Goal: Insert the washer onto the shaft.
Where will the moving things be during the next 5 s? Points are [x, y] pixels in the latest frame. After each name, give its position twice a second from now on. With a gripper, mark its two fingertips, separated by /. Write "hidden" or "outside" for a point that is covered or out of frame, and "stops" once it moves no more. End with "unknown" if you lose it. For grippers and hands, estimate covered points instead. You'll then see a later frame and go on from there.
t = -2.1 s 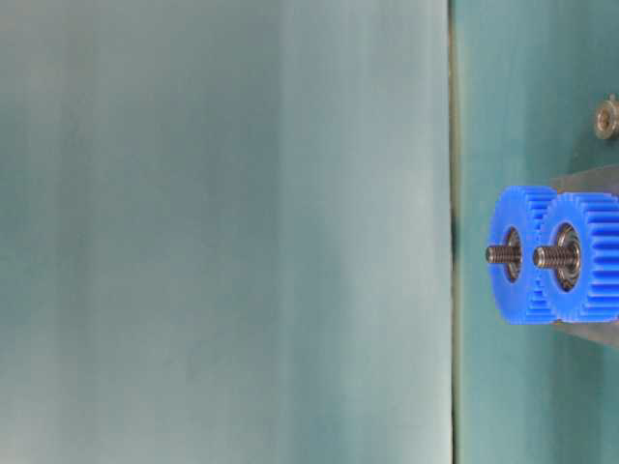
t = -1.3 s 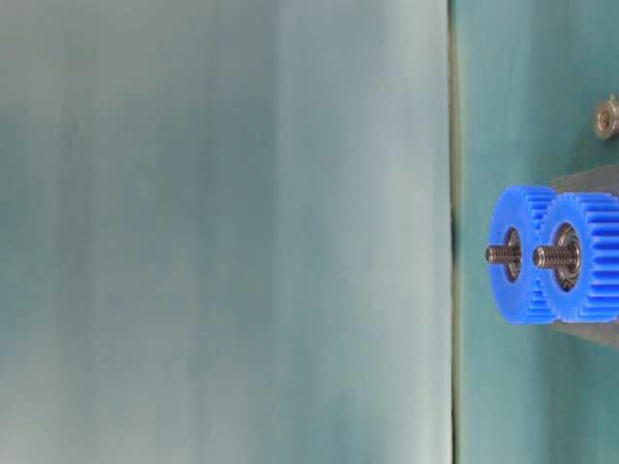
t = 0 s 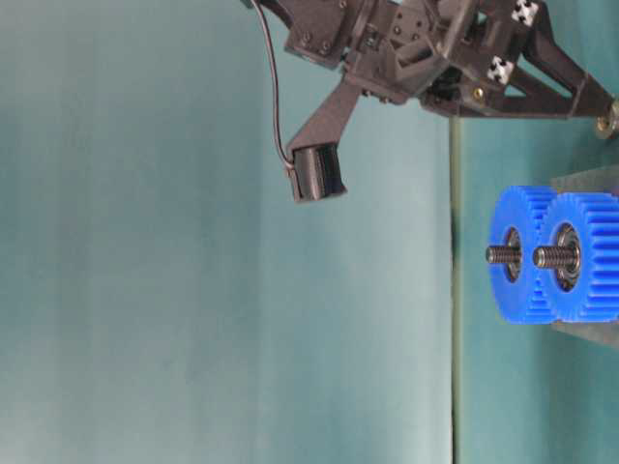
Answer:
metal washer: [607, 120] [608, 117] [608, 106] [497, 166] [457, 252] [484, 254] [481, 254] [489, 255] [493, 256] [502, 255] [512, 254]
robot's right gripper: [605, 120]/[560, 122] outside/[589, 128] outside/[603, 105] [471, 182]/[458, 181] [461, 261]/[449, 256] [490, 261]/[475, 256] [479, 262]/[465, 257] [489, 263]/[475, 258] [493, 259]/[478, 254] [503, 266]/[466, 252] [437, 157]/[408, 164]

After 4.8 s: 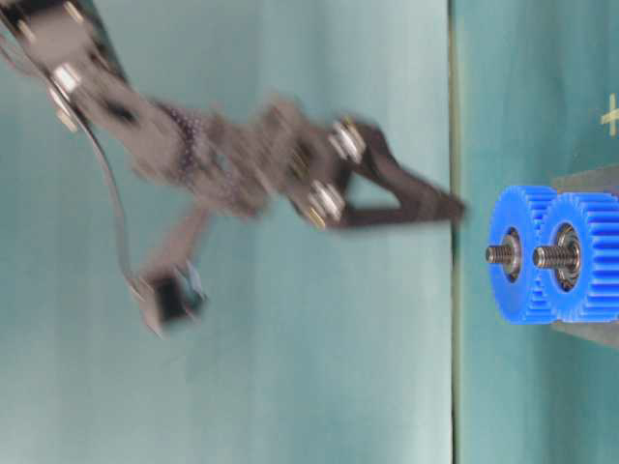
metal washer: hidden hidden hidden hidden hidden hidden [506, 238] [534, 255] [542, 258] [552, 259] [562, 258]
robot's right gripper: [451, 213]/[422, 207] [573, 53]/[516, 92] outside outside outside [537, 162]/[515, 166] [518, 273]/[497, 270] [539, 267]/[516, 265] [546, 267]/[523, 265] [563, 268]/[538, 266] [541, 274]/[488, 263]

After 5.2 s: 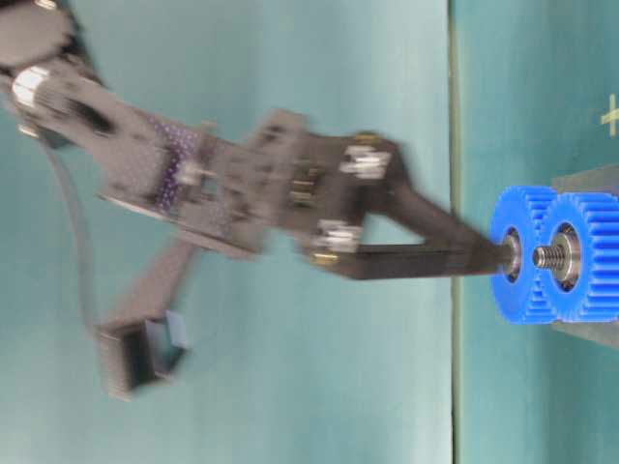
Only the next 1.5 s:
robot's right gripper: [484, 277]/[445, 266] [399, 215]/[374, 214] [370, 146]/[353, 155] [357, 72]/[342, 92]

